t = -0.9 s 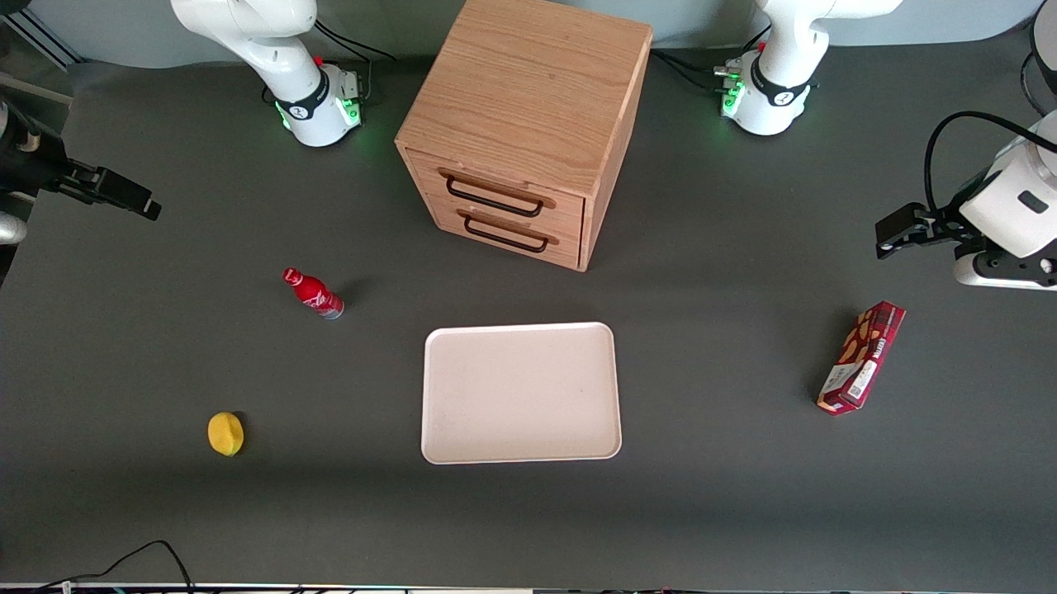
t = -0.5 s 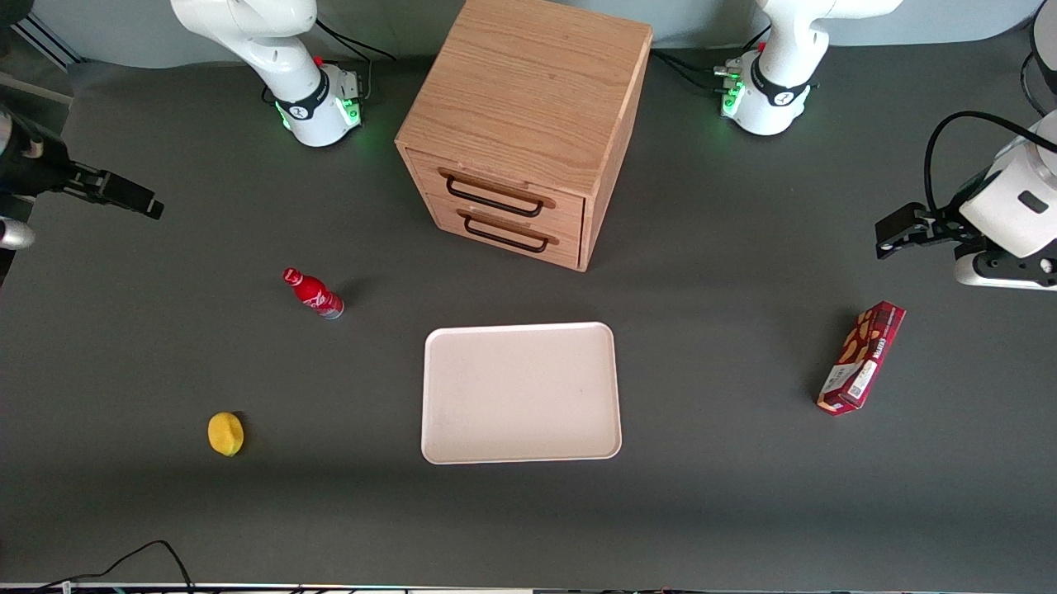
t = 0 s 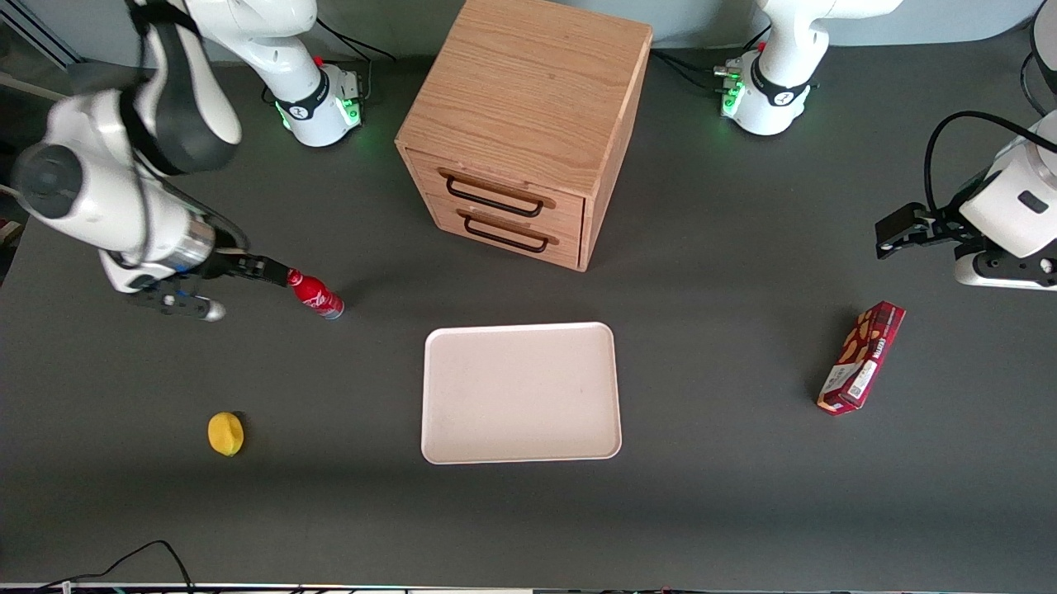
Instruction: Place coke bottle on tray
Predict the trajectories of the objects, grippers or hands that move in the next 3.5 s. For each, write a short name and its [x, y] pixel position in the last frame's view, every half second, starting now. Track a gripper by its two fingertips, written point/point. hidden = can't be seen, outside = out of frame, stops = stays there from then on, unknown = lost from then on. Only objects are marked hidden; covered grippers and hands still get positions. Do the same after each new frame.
red coke bottle: [315, 295] [319, 299] [320, 297] [301, 283] [244, 280] [351, 367] [430, 421] [434, 428]
gripper: [239, 272]/[287, 282] [278, 284]/[320, 293] [293, 286]/[312, 290] [268, 273]/[284, 276] [193, 264]/[211, 268] [325, 370]/[339, 380] [406, 413]/[418, 425] [407, 414]/[428, 436]

